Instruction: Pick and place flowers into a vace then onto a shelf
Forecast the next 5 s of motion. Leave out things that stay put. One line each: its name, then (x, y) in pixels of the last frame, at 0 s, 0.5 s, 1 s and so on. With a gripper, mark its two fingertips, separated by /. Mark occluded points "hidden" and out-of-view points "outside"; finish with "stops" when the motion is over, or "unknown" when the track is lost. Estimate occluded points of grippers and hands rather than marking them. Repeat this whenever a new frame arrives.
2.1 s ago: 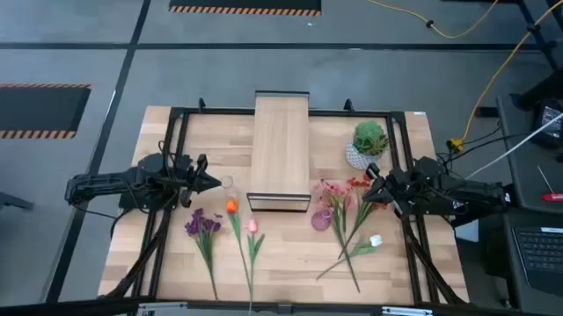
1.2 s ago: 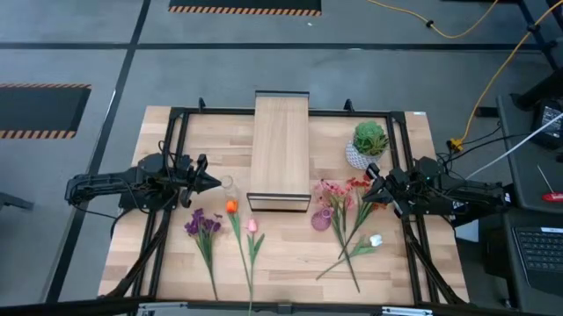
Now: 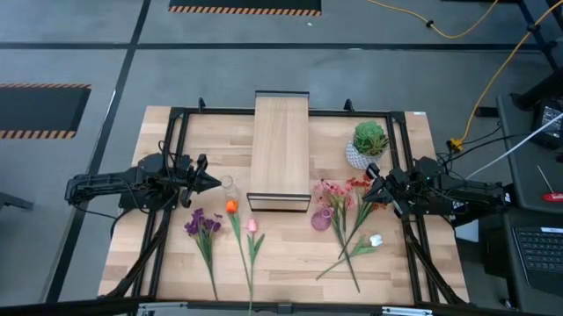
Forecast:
robot's left gripper: (221, 184)/(221, 184) (221, 184)/(221, 184) (221, 184)/(221, 184) (221, 184)/(221, 184) (221, 183)/(221, 184) (221, 184)/(221, 184) (221, 184)/(221, 184) (217, 172)/(217, 172) (217, 157)/(217, 157) (228, 159)/(228, 159) (228, 158)/(228, 159)
robot's right gripper: (364, 200)/(363, 199) (364, 200)/(363, 199) (364, 200)/(363, 199) (364, 200)/(363, 199) (364, 200)/(363, 199) (359, 194)/(358, 193) (359, 194)/(358, 192) (358, 185)/(358, 183) (356, 174)/(356, 174) (340, 175)/(340, 174) (338, 192)/(338, 192)

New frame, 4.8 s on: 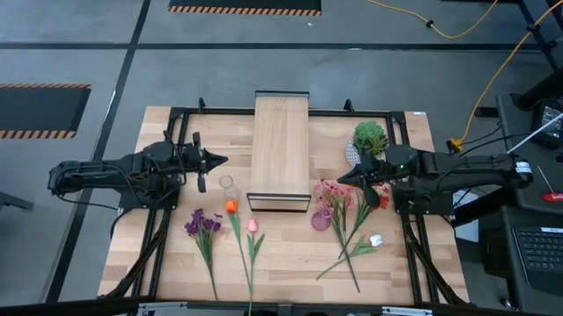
robot's left gripper: (228, 159)/(228, 159) (228, 158)/(228, 159) (228, 157)/(228, 157) (228, 157)/(228, 157) (228, 157)/(228, 157) (229, 172)/(229, 172) (229, 176)/(229, 176) stops
robot's right gripper: (338, 183)/(337, 183) (341, 207)/(341, 207) (344, 228)/(344, 228) (347, 238)/(347, 237) (346, 235)/(347, 231) (344, 237)/(349, 228) (342, 241)/(349, 232) (339, 245)/(347, 236) (335, 239)/(344, 230) (334, 236)/(342, 229) (338, 233)/(342, 229)

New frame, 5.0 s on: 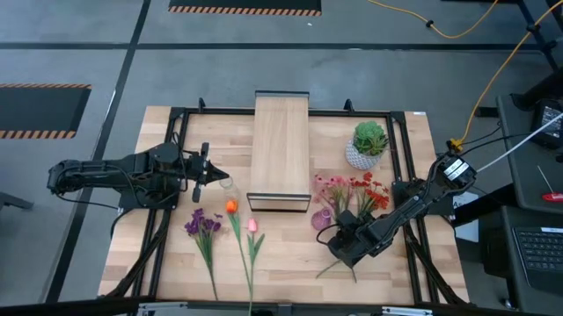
pink flower bunch: (338, 212) (336, 211) (345, 193) (350, 174) (355, 154) (345, 157) (334, 160) (353, 154) (372, 163) (363, 177) (357, 182)
white tulip: (356, 251) (369, 241) stops
robot's left gripper: (229, 176)/(229, 176) (229, 176)/(229, 176) (229, 176)/(229, 176) (229, 176)/(229, 176) (229, 176)/(229, 176) (229, 164)/(229, 164) stops
robot's right gripper: (338, 233)/(342, 229) (342, 229)/(342, 229) (351, 215)/(351, 215) (354, 199)/(354, 199) (355, 176)/(355, 176) (351, 183)/(351, 183) (348, 184)/(348, 184) (349, 175)/(349, 175) (356, 184)/(356, 184) (339, 193)/(339, 193) (335, 198)/(335, 198)

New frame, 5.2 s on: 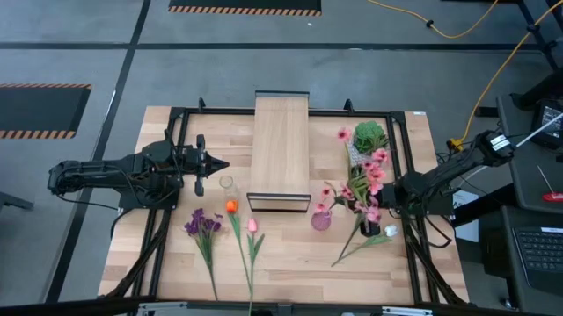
pink flower bunch: (356, 182) (344, 186) (331, 191) (323, 196) (321, 199) (317, 196) (315, 198) (322, 209) (328, 211) (328, 210) (323, 214)
robot's right gripper: (336, 201)/(336, 201) (327, 203)/(327, 202) (324, 210)/(324, 210) (318, 210)/(318, 210) (320, 211)/(320, 211) (317, 211)/(317, 210) (315, 213)/(316, 211) (317, 218)/(318, 212) (320, 215)/(322, 207) (329, 215)/(329, 207) (338, 208)/(339, 200)

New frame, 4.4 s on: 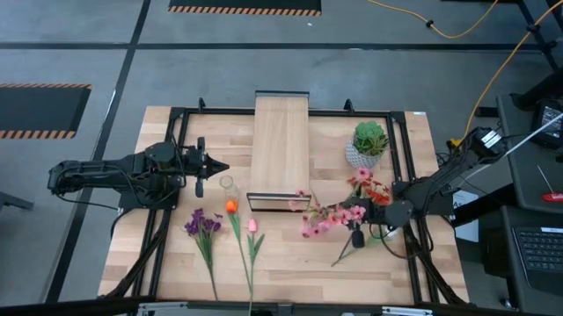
pink flower bunch: (329, 209) (324, 213) (318, 217) (314, 218) (311, 214) stops
robot's right gripper: (327, 216)/(328, 208) (335, 210)/(336, 203) (342, 206)/(344, 203) (342, 216)/(343, 216) (355, 221)/(356, 221) (363, 222)/(363, 222) (359, 222)/(360, 222) (360, 224)/(365, 224) (357, 224)/(369, 225) (354, 220)/(367, 222) (354, 218)/(367, 221)

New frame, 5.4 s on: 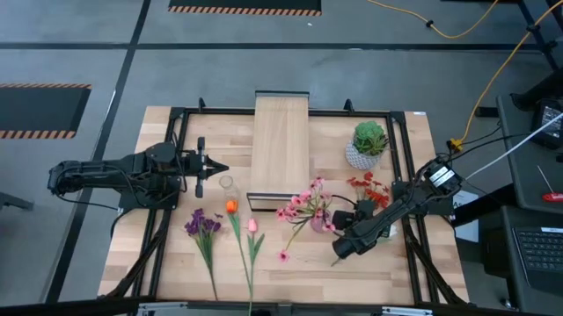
red flower bunch: (363, 208) (359, 205) (358, 204) (360, 198) (359, 183) (358, 168) (352, 158) (342, 152) (325, 160) (327, 165) (333, 169)
robot's right gripper: (355, 218)/(367, 220) (355, 218)/(362, 219) (360, 222)/(361, 222) (361, 219)/(361, 219) (369, 202)/(370, 202) (363, 183)/(363, 183) (357, 179)/(357, 178) (357, 169)/(358, 169) (341, 173)/(341, 173) (338, 174)/(338, 173) (338, 181)/(339, 180)

